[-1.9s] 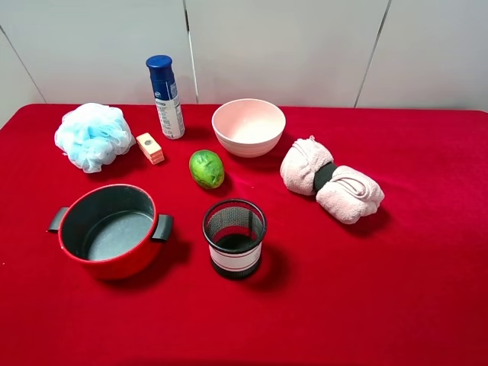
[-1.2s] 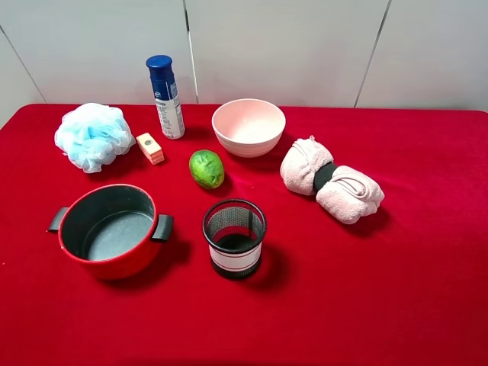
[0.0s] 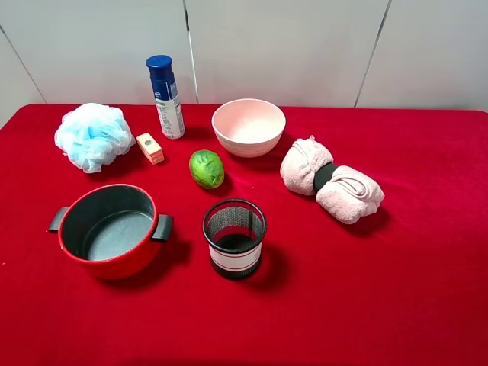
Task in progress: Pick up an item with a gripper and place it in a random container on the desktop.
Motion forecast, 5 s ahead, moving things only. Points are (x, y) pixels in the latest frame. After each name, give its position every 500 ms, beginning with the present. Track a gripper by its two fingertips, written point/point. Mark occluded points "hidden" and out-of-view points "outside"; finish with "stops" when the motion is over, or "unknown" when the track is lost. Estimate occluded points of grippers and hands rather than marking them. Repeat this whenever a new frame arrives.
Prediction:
black robot gripper: outside outside (13, 119)/(0, 111) (40, 106)/(0, 97) (68, 92)/(1, 83) (80, 103)/(16, 94) (91, 115)/(32, 104) (103, 123)/(45, 112) (115, 130)/(59, 119) (122, 139)/(69, 128) (121, 144)/(78, 134)

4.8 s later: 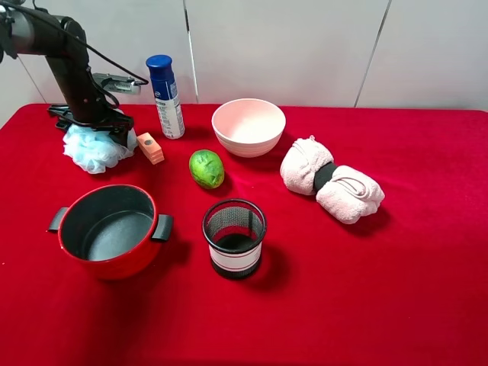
light blue bath pouf: (99, 142) (100, 141) (95, 127) (84, 107) (75, 67) (61, 64) (66, 92) (90, 115) (105, 142) (104, 182) (102, 203)
black robot gripper: (124, 146)/(73, 134) (116, 141)/(84, 133) (111, 124)/(78, 116) (100, 103)/(67, 94) (93, 59)/(56, 52) (81, 55)/(40, 47) (88, 86)/(45, 75) (110, 114)/(68, 101) (125, 146)/(84, 131) (124, 185)/(84, 169) (121, 209)/(83, 191)

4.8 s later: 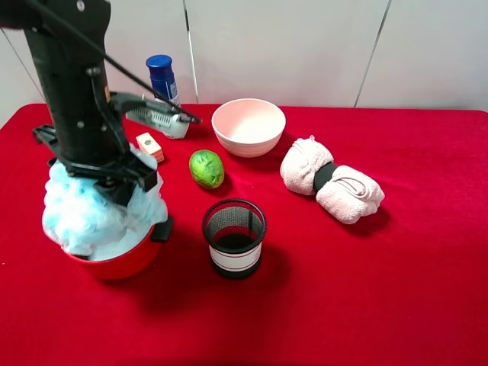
light blue bath pouf: (104, 202) (100, 204) (110, 204) (115, 208) (108, 220) stops
black robot gripper: (124, 206)/(84, 189) (118, 212)/(82, 192) (132, 212)/(92, 190) (142, 213)/(95, 188) (140, 211)/(82, 177) (127, 174)/(61, 140) (85, 146)/(12, 113) outside outside outside outside

